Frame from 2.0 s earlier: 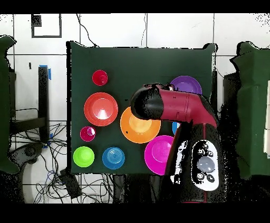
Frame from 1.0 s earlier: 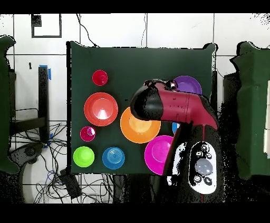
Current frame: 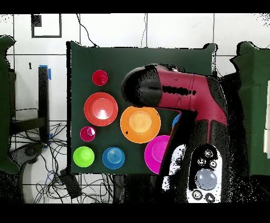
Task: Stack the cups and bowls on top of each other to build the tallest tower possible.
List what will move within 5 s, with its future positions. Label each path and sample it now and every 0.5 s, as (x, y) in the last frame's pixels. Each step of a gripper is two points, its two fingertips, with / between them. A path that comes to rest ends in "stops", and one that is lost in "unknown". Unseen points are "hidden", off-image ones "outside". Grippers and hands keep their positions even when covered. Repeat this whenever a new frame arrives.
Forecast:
gripper: (162, 69)/(173, 69) (169, 68)/(180, 69) (169, 71)/(180, 72) (166, 70)/(177, 70) (163, 76)/(173, 76) (162, 88)/(171, 88) (166, 96)/(174, 97) (173, 99)/(182, 99) (175, 102)/(184, 103) (175, 109)/(183, 109) (174, 113)/(182, 113)

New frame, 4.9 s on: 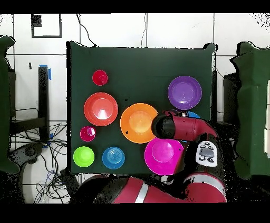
large blue bowl: (188, 127) (188, 127) (188, 127) (188, 127) (188, 127) (188, 127) (191, 127) (193, 127) (193, 127) (198, 127) (205, 127)
gripper: (174, 113)/(182, 113) (172, 115)/(181, 115) (171, 116)/(179, 116) (171, 117)/(179, 117) (170, 119)/(178, 119) (172, 124)/(179, 124) (175, 126)/(178, 126) (178, 126)/(178, 126) (179, 127)/(179, 127) (183, 126)/(183, 126) (189, 124)/(189, 124)

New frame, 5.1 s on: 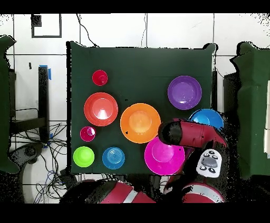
large blue bowl: (206, 127) (208, 127) (203, 117) (205, 105) (203, 85) (193, 71) (177, 68) (164, 69) (158, 69) (155, 62) (149, 49)
gripper: (190, 124)/(190, 124) (190, 123)/(190, 123) (184, 117)/(184, 117) (185, 104)/(185, 104) (186, 89)/(186, 89) (173, 74)/(173, 74) (156, 70)/(156, 70) (146, 71)/(146, 71) (142, 72)/(142, 72) (140, 64)/(140, 64) (135, 51)/(135, 51)

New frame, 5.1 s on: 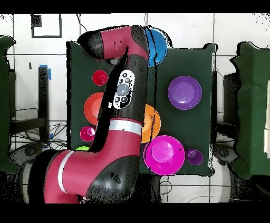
large blue bowl: (148, 48) (145, 46) (145, 48) (147, 52) (150, 54) (154, 58) (156, 63) (156, 67) (154, 69) (151, 69) (151, 69)
gripper: (134, 50)/(134, 50) (130, 48)/(130, 48) (132, 51)/(132, 51) (134, 54)/(134, 54) (137, 55)/(137, 55) (143, 60)/(143, 60) (144, 65)/(144, 65) (144, 69)/(144, 69) (141, 70)/(141, 70) stops

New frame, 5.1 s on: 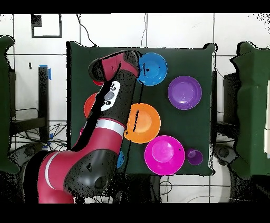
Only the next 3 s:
gripper: (139, 70)/(139, 70) (139, 71)/(139, 71) (137, 73)/(142, 73) (137, 73)/(143, 72) (137, 73)/(144, 72) (135, 71)/(142, 71) (131, 63)/(139, 64)

